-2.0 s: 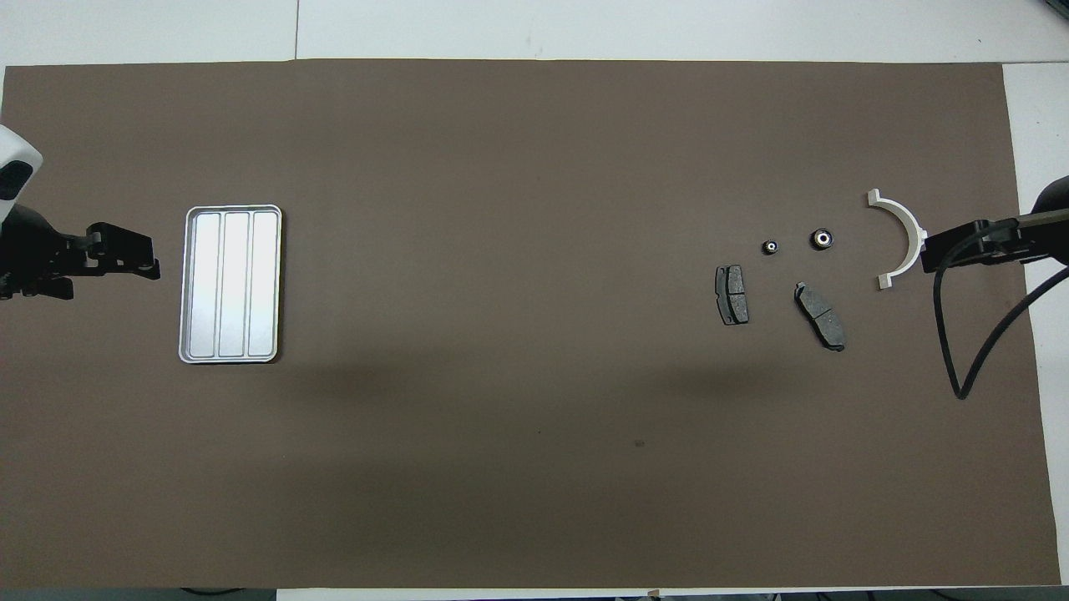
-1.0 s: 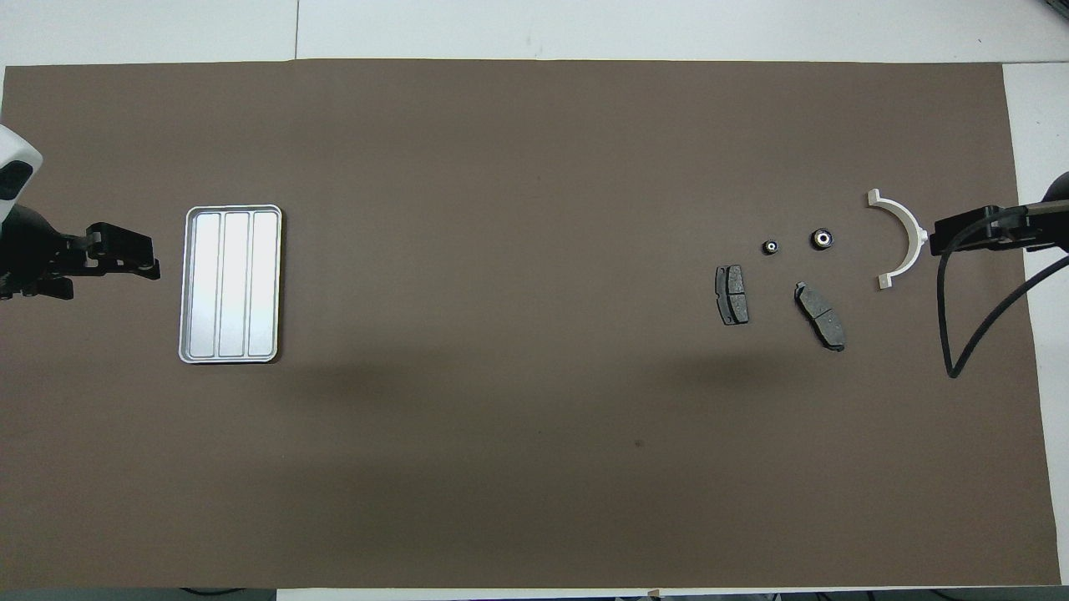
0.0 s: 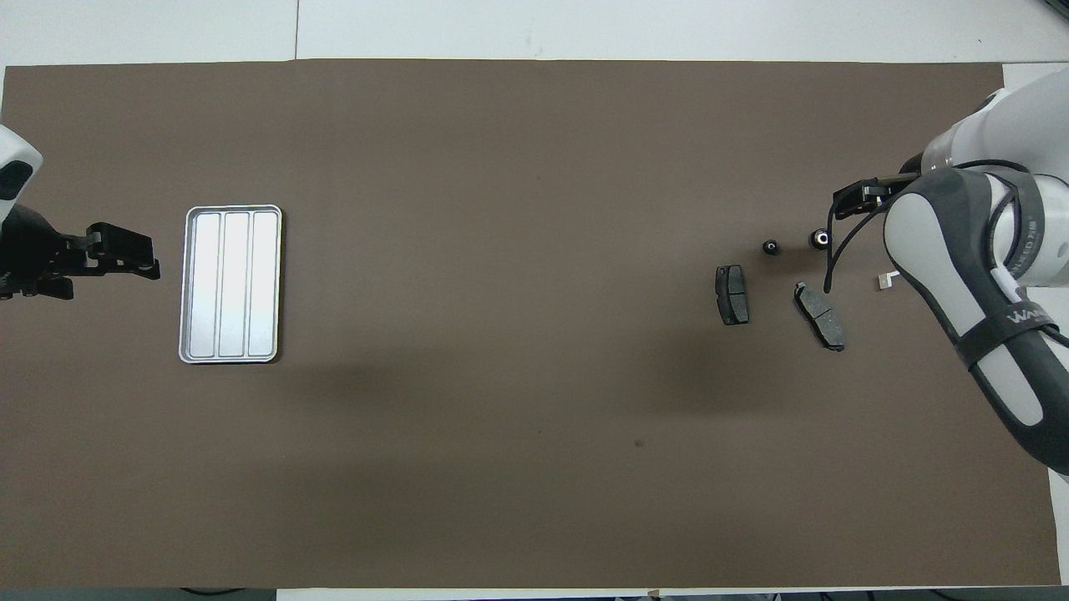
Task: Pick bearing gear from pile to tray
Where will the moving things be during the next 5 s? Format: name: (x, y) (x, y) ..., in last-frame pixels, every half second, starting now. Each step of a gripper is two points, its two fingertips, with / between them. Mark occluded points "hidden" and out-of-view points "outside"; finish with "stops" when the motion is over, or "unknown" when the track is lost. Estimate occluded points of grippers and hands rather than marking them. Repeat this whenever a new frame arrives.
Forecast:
robot's right gripper: (905, 209)/(841, 211) (875, 212)/(815, 215) (859, 217)/(801, 220) (848, 226)/(792, 230) (841, 230)/(794, 233) (836, 234)/(795, 238) (838, 234)/(798, 239) (830, 234)/(809, 236) (832, 188)/(808, 190) (662, 222)/(637, 221) (583, 268)/(558, 266)

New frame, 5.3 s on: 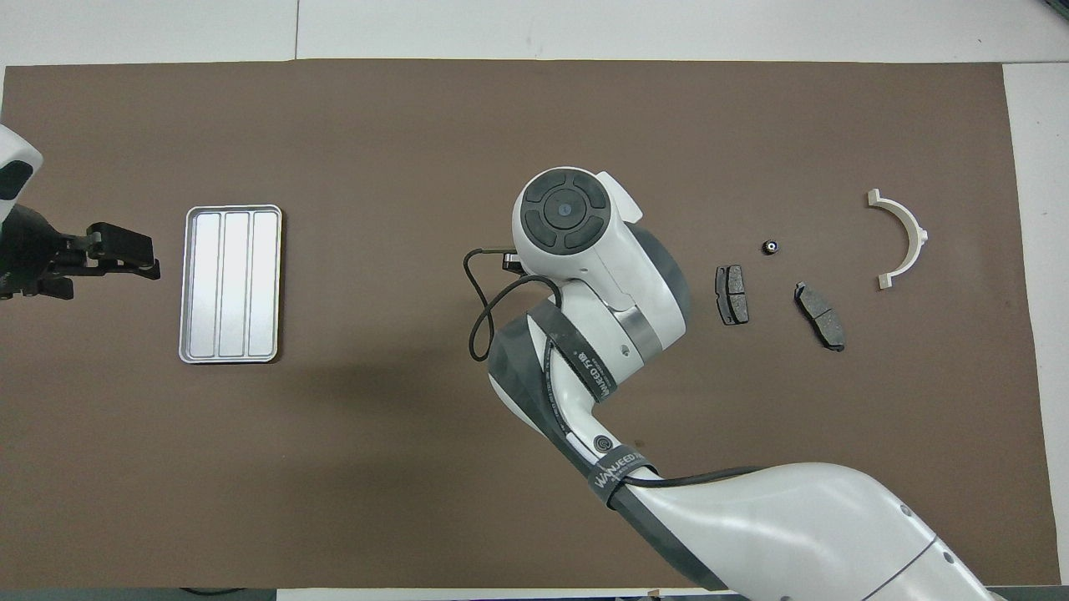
robot's left gripper: (150, 269)/(68, 288) (150, 269)/(68, 288) (150, 269)/(68, 288) (150, 269)/(68, 288) (167, 268)/(85, 285) (245, 257)/(165, 286) (375, 263)/(308, 297) (485, 280)/(429, 315) (537, 260)/(490, 298) (568, 291)/(522, 324) (564, 290)/(519, 322)
robot's right gripper: (571, 272)/(547, 271) (556, 284)/(534, 283) (561, 293)/(537, 291) (594, 275)/(541, 271) (756, 199)/(700, 205) (804, 209)/(749, 220) (806, 224)/(754, 234) (800, 234)/(749, 244) (794, 240)/(748, 249) (794, 243)/(748, 252) (787, 245)/(757, 251)

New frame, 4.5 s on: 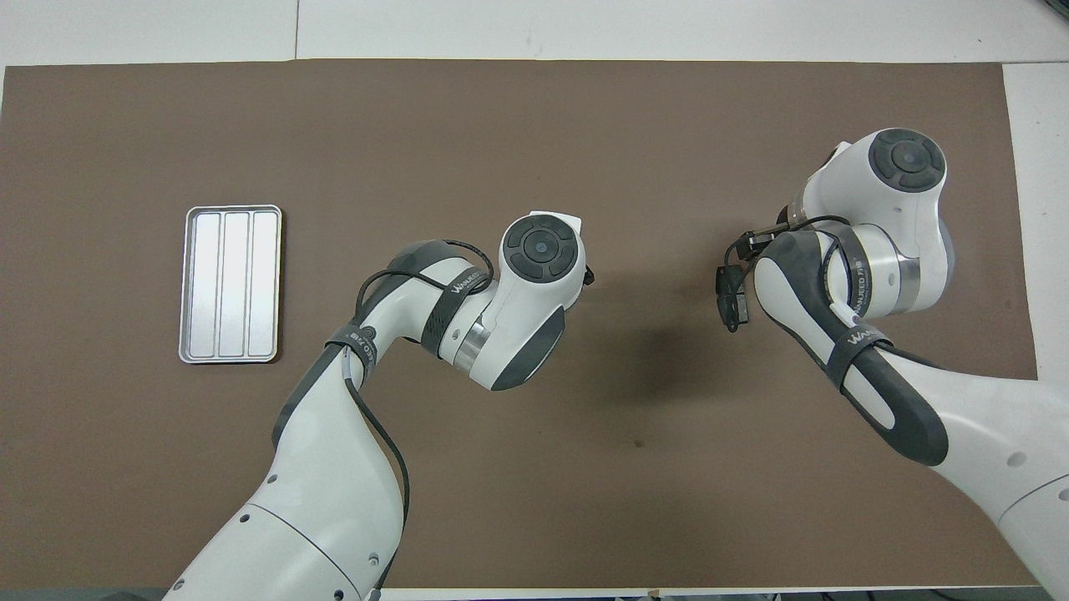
larger black bearing gear: hidden hidden hidden hidden hidden hidden (372, 275) (298, 275) (250, 290) (236, 308) (242, 313)
robot's left gripper: (569, 291)/(522, 323) (564, 290)/(519, 322) (560, 290)/(527, 315) (559, 289)/(527, 315) (553, 289)/(535, 304) (536, 286)/(520, 300) (430, 266)/(410, 279) (303, 269)/(280, 276) (240, 282)/(217, 286) (246, 304)/(224, 307) (253, 312)/(231, 315)
robot's right gripper: (794, 243)/(748, 253) (786, 245)/(758, 251) (781, 240)/(767, 243) (790, 222)/(776, 224) (793, 218)/(778, 221) (794, 213)/(779, 216) (756, 208)/(740, 209) (603, 261)/(587, 258) (546, 305)/(531, 303) (548, 311)/(533, 309) (571, 306)/(519, 296)

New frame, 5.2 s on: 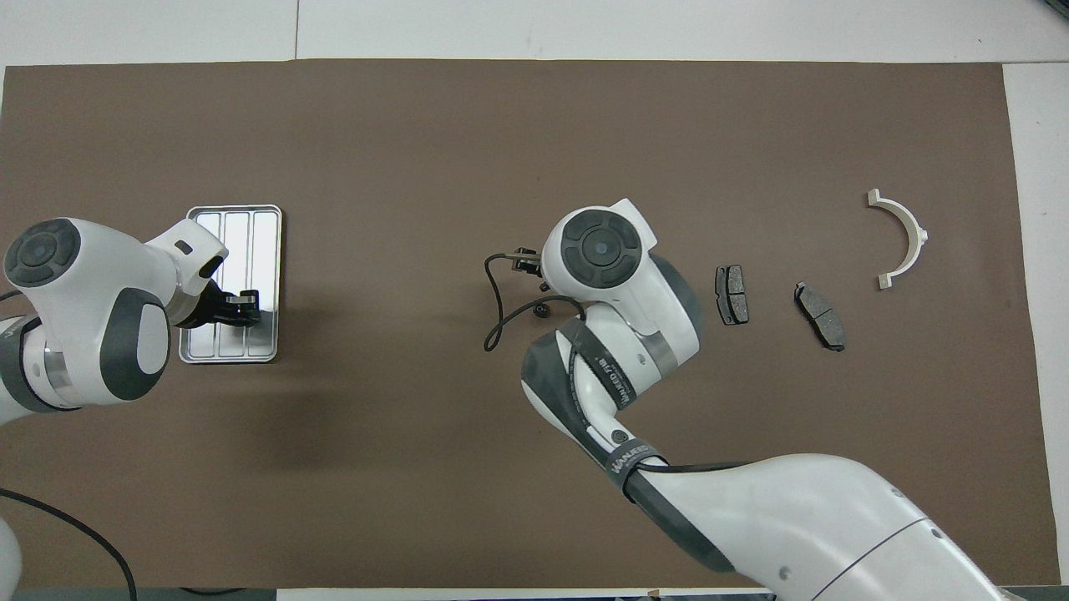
robot's left gripper: (253, 313)/(231, 316) (256, 305)/(219, 309) (277, 261)/(239, 271) (413, 246)/(376, 263) (550, 258)/(517, 277) (551, 273)/(520, 291) (559, 283)/(528, 301) (550, 291)/(523, 306) (550, 291)/(523, 307) (549, 295)/(523, 310) (551, 300)/(530, 312)
robot's right gripper: (595, 277)/(538, 266) (732, 201)/(671, 206) (839, 193)/(775, 204) (868, 197)/(802, 208) (889, 198)/(823, 209) (919, 197)/(852, 204) (916, 197)/(850, 205) (914, 197)/(847, 205) (901, 196)/(835, 205) (939, 180)/(866, 190) (1009, 198)/(919, 211)

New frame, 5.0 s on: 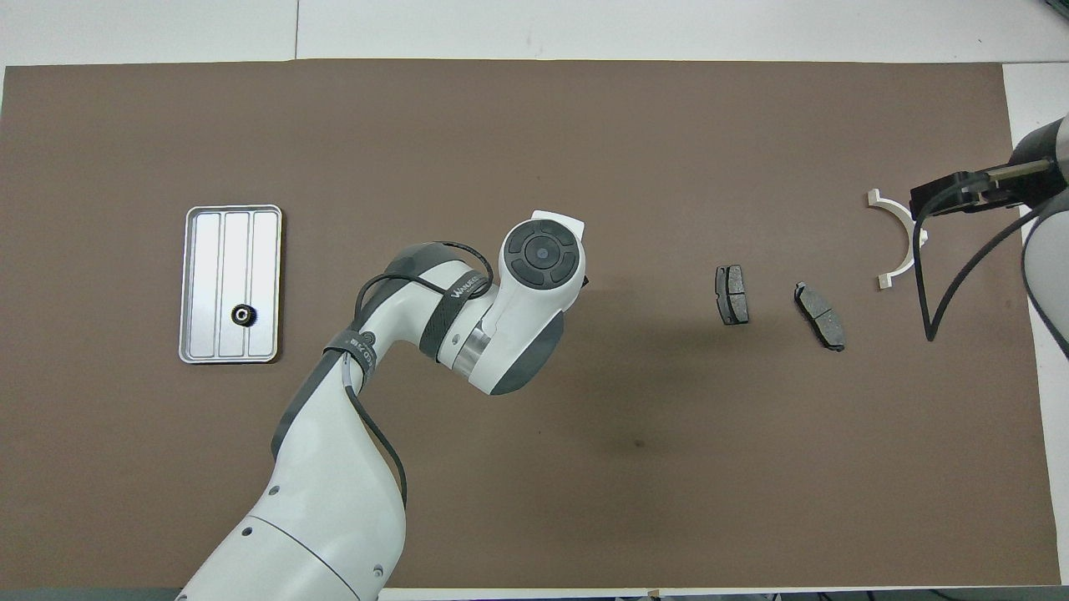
smaller black bearing gear: hidden hidden hidden (289, 260) (208, 254) (200, 257) (209, 260) (215, 261) stops
robot's left gripper: (551, 300)/(530, 312) (546, 304)/(534, 311) (507, 282)/(494, 290) (332, 257)/(316, 264) (207, 245)/(192, 250) (197, 251)/(182, 256) (223, 255)/(208, 259) (231, 257)/(207, 263) (214, 246)/(157, 262) (133, 265)/(63, 287) (86, 291)/(7, 316)
robot's right gripper: (1008, 198)/(919, 210) (1043, 220)/(944, 235) (1036, 254)/(941, 266) (1037, 257)/(942, 269) (1045, 259)/(950, 270) (1045, 266)/(950, 276) (1054, 272)/(959, 280) stops

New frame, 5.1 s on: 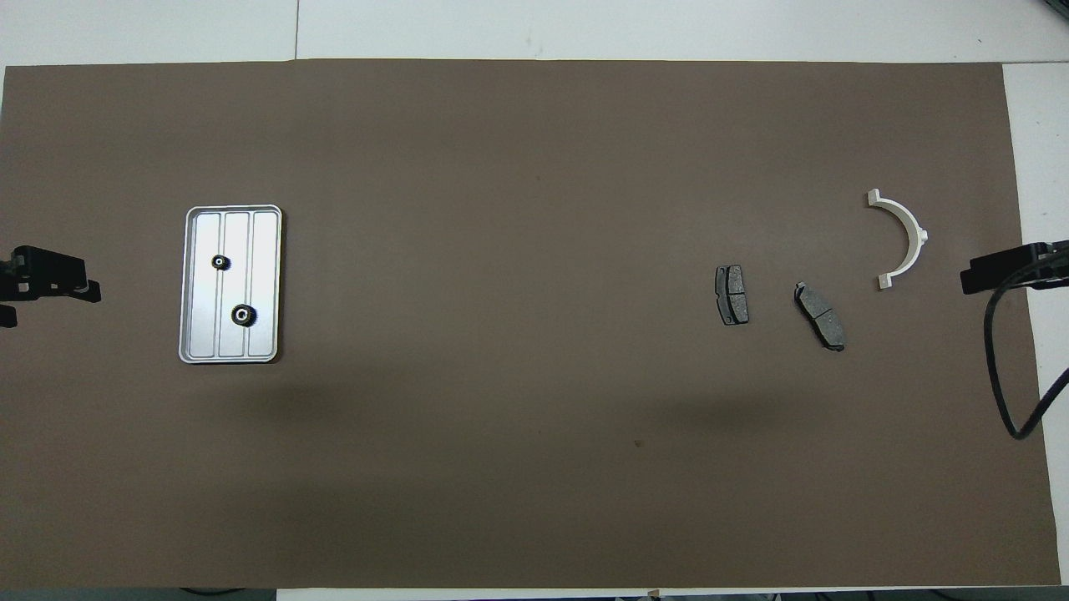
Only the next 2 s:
robot's left gripper: (90, 292)/(10, 316) (93, 285)/(13, 308) (106, 275)/(22, 294) (106, 271)/(17, 288) (112, 268)/(23, 283)

